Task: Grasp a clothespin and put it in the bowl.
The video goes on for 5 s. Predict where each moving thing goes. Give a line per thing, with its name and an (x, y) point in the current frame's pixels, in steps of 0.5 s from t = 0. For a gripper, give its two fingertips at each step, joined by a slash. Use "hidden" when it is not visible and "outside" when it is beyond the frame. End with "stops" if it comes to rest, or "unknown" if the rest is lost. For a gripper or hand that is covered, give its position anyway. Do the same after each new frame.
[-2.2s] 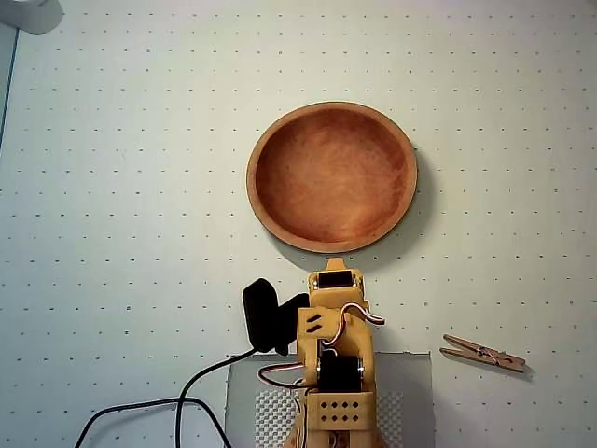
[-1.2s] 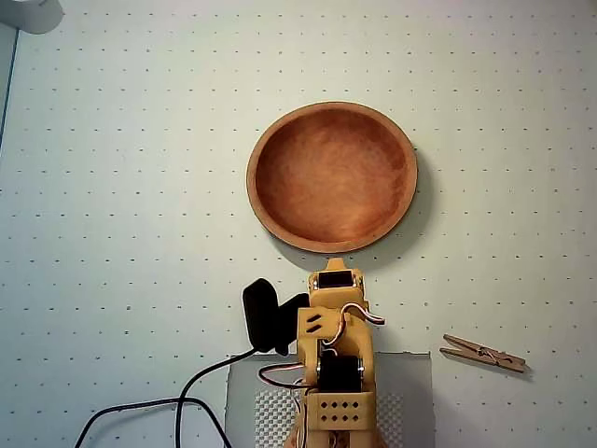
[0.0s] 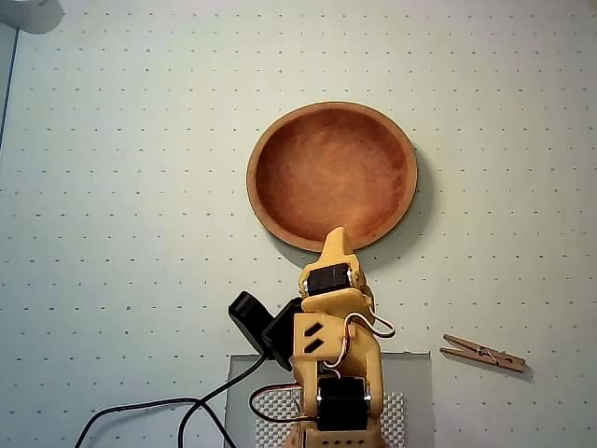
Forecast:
gripper: (340, 223)/(340, 223) (358, 153)/(358, 153) (413, 179)/(413, 179) (454, 207)/(454, 207) (456, 261)/(456, 261) (463, 275)/(463, 275) (456, 286)/(456, 286) (454, 286)/(454, 286) (454, 298)/(454, 298) (482, 313)/(482, 313) (495, 311)/(503, 276)

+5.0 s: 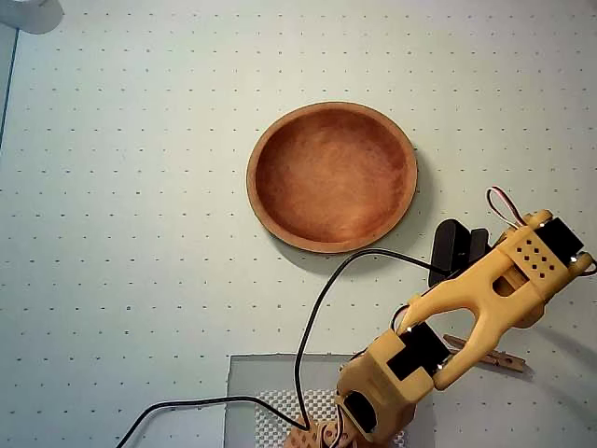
gripper: (499, 311)/(507, 274) (534, 329)/(544, 287) (554, 359)/(567, 317) (524, 377)/(533, 335) (496, 388)/(501, 344) (491, 375)/(492, 331) (476, 350)/(474, 308) (467, 348)/(466, 307) (467, 346)/(476, 310) (466, 335)/(475, 300) (477, 329)/(486, 294)

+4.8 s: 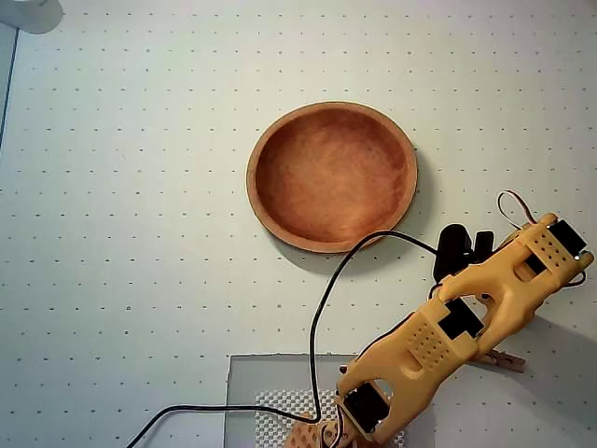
wooden clothespin: (483, 355) (483, 355) (483, 355) (483, 355) (483, 355) (483, 355) (483, 355) hidden hidden (458, 259) hidden
gripper: (477, 329)/(486, 294) (480, 331)/(488, 295) (495, 353)/(505, 316) (502, 365)/(514, 328) (503, 373)/(514, 335) (503, 374)/(513, 337) (502, 367)/(510, 336) (495, 361)/(497, 352) (482, 336)/(483, 327) (477, 254)/(476, 242) (434, 212)/(430, 200)

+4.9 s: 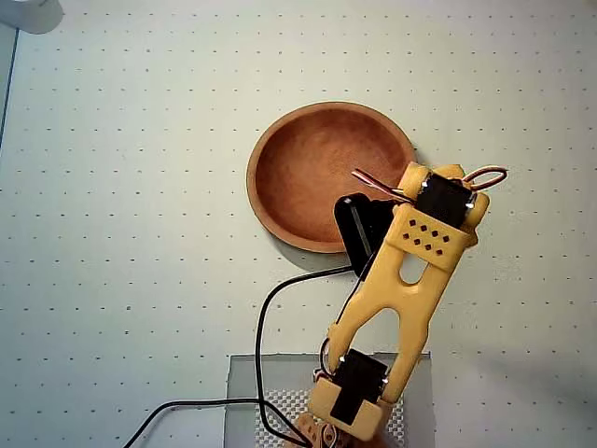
gripper: (448, 222)/(445, 210) (350, 189)/(342, 179) (319, 188)/(307, 181) (349, 216)/(337, 213) (360, 248)/(348, 246) (362, 198)/(351, 196) (350, 159)/(339, 159) (327, 168)/(315, 169) (337, 178)/(326, 178) (345, 178)/(330, 178) (346, 171)/(298, 170)

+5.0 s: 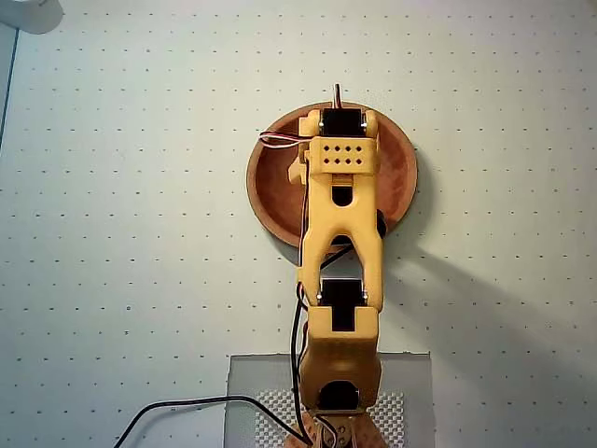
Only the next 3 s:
gripper: (346, 171)/(298, 170) (349, 160)/(336, 157) (338, 127)/(338, 127) (335, 178)/(335, 177) (332, 225)/(332, 225) (331, 256)/(331, 256) (330, 253)/(330, 253)

